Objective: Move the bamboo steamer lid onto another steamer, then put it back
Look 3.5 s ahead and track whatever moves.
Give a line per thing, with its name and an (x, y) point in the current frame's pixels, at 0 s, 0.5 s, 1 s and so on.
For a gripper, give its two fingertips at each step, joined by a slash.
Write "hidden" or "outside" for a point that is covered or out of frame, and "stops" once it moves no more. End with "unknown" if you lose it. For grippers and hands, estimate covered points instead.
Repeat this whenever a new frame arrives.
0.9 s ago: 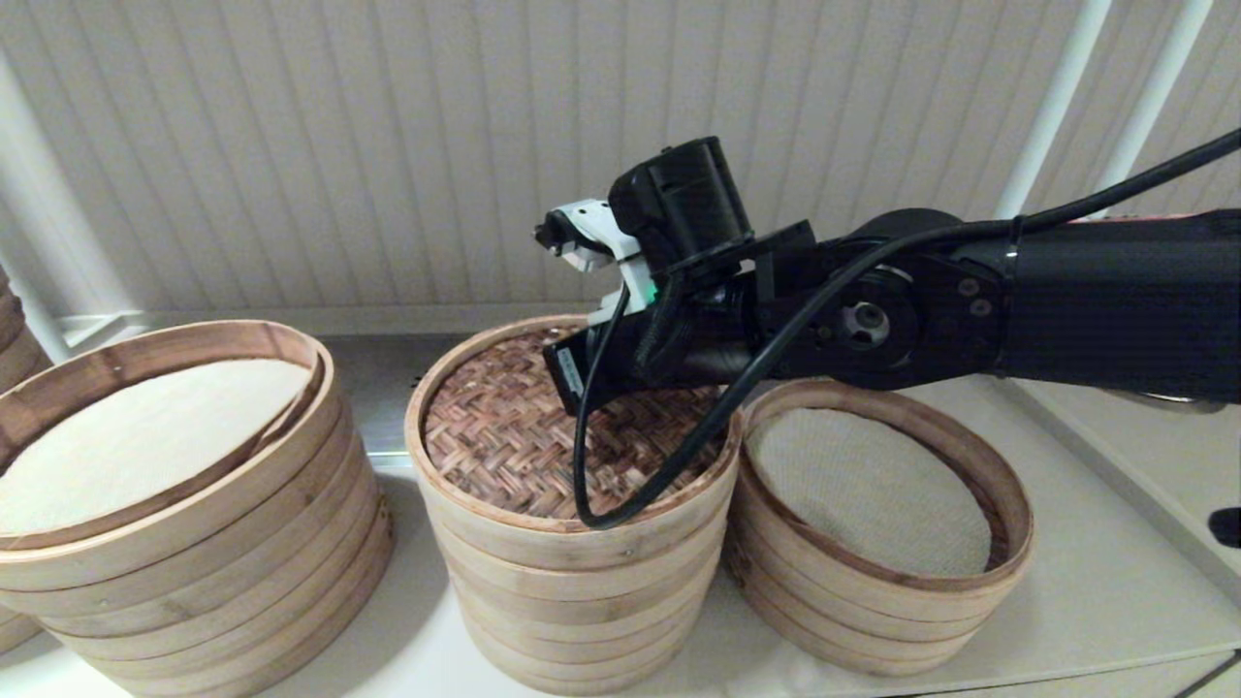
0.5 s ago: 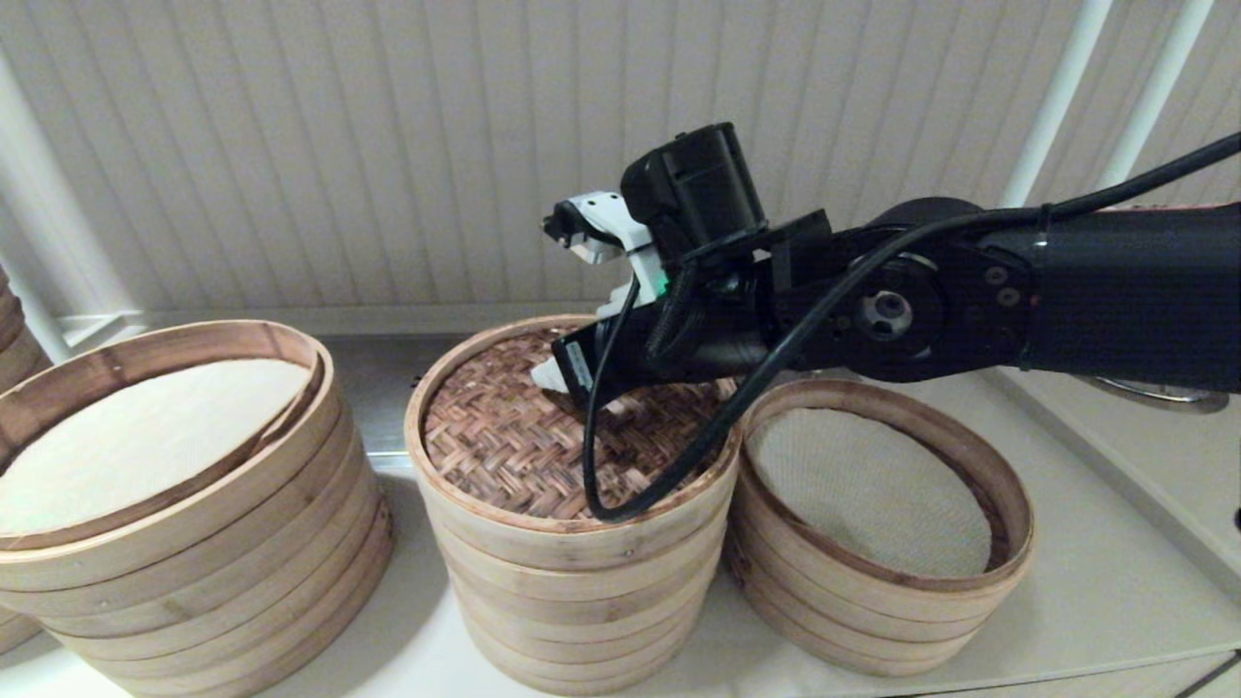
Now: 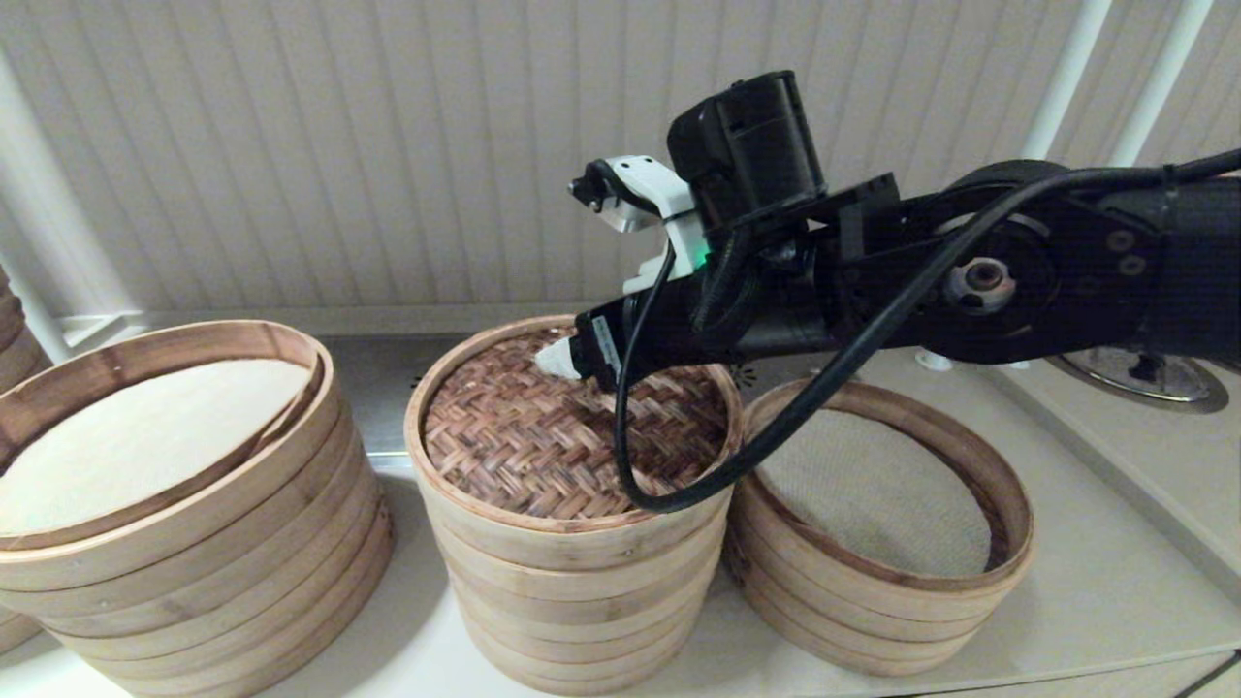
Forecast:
robot's right gripper: (538, 359)/(618, 320) (661, 313)/(688, 302) (962, 297)/(966, 295) outside outside outside stops

